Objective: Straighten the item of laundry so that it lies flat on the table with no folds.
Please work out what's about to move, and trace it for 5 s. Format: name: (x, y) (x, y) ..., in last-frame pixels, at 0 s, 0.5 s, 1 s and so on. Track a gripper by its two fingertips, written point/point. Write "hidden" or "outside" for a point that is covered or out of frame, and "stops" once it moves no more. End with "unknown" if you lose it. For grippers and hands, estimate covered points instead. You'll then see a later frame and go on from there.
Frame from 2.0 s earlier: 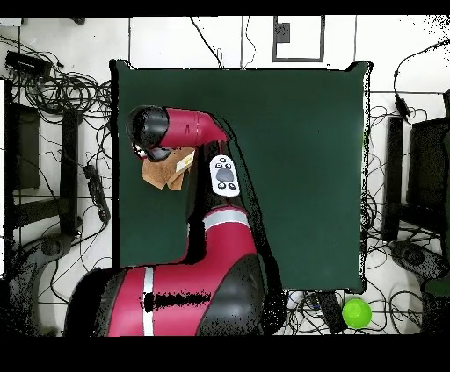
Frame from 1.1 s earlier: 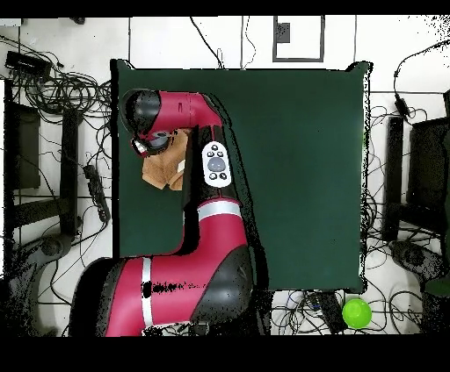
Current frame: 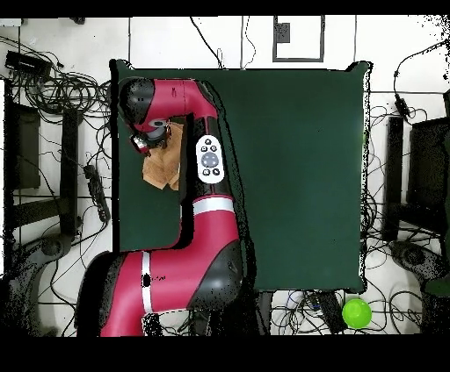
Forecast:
tan towel with white label: (179, 155) (179, 155) (174, 147) stops
gripper: (148, 153)/(160, 147) (154, 145)/(154, 145) (154, 132)/(154, 132) (155, 128)/(155, 128) (156, 127)/(156, 127) (156, 125)/(156, 125) (158, 140)/(158, 140) (165, 134)/(165, 134) (172, 126)/(172, 126) (175, 129)/(175, 129) (173, 128)/(184, 120)

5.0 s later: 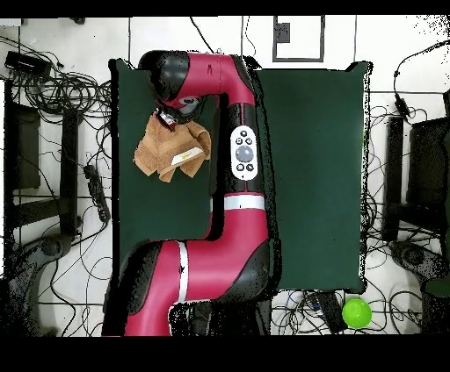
gripper: (173, 128)/(184, 120) (172, 122)/(182, 113) (172, 122)/(182, 113) (171, 133)/(181, 124) (169, 146)/(179, 137) (171, 151)/(180, 142) (168, 160)/(178, 150) (167, 167)/(178, 159) (163, 169)/(175, 162) stops

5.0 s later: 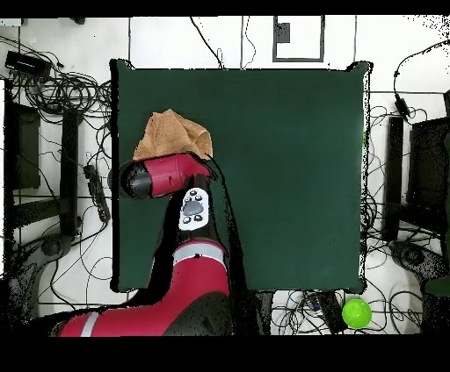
tan towel with white label: (173, 145) (173, 145) (173, 146) (173, 146) (173, 147) (174, 154) (174, 154) (174, 156) (174, 159) (180, 166) (194, 180)
gripper: (161, 169)/(172, 163) (160, 170)/(171, 164) (168, 168)/(168, 168) (169, 170)/(169, 170) (169, 177)/(169, 177) (170, 193)/(170, 193) (171, 188)/(171, 188) (178, 187)/(178, 187) (181, 187)/(181, 187) (182, 189)/(182, 189) (200, 194)/(200, 194)

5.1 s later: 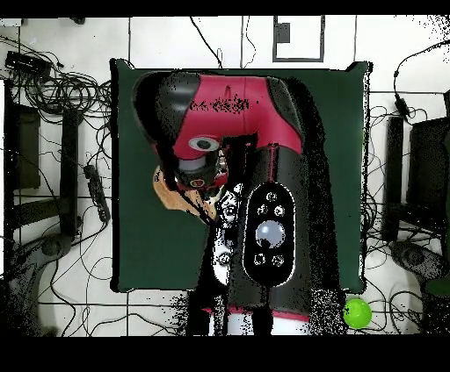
tan towel with white label: (197, 183) (265, 187) (270, 208) (225, 224) (190, 234) (175, 226) (193, 207) (189, 195) (179, 183) (177, 177) (181, 176)
gripper: (209, 197)/(209, 197) (263, 210)/(263, 210) (282, 218)/(282, 218) (237, 223)/(237, 223) (186, 238)/(186, 238) (173, 229)/(173, 229) (181, 197)/(181, 197) (180, 182)/(180, 182) (165, 174)/(165, 174) (161, 171)/(161, 171) (160, 171)/(160, 171)

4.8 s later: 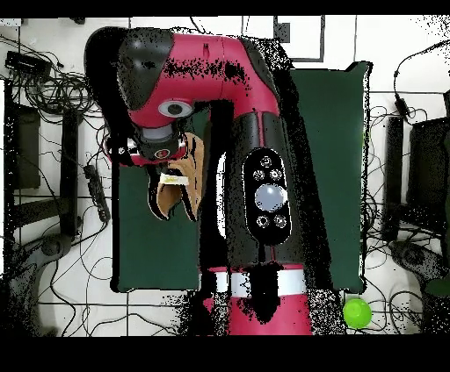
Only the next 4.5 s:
tan towel with white label: (181, 175) (183, 178) (190, 187) (201, 195) (202, 197) (193, 196) (184, 181) (192, 165) (196, 166) (202, 179)
gripper: (159, 172)/(159, 172) (160, 170)/(160, 170) (167, 184)/(167, 184) (182, 192)/(182, 192) (186, 192)/(186, 192) (174, 187)/(174, 187) (160, 179)/(160, 179) (170, 166)/(170, 166) (180, 168)/(180, 168) (184, 188)/(184, 188)

